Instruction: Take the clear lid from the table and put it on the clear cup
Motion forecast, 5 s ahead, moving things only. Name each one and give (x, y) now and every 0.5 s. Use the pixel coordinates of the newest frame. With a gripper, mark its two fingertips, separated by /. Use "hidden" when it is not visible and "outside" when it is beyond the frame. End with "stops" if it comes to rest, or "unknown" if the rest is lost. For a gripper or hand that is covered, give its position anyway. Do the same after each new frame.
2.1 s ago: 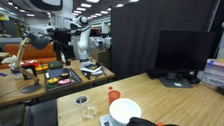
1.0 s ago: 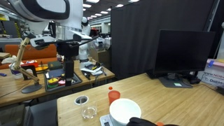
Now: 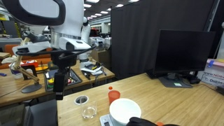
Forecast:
gripper: (60, 99)/(64, 86) (63, 121)/(74, 102) outside/(79, 114) outside/(81, 115) outside/(92, 121) outside outside outside outside outside outside

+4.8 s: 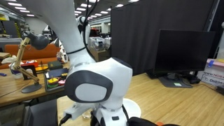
clear lid: hidden hidden hidden hidden hidden (94, 104) (94, 102) (92, 99) (91, 96) (91, 96) (90, 98)
gripper: outside outside outside outside outside (96, 115)/(98, 110) (92, 92)/(94, 89) (89, 88)/(91, 85) (92, 91)/(93, 89) (91, 96)/(92, 94) (91, 96)/(92, 94)

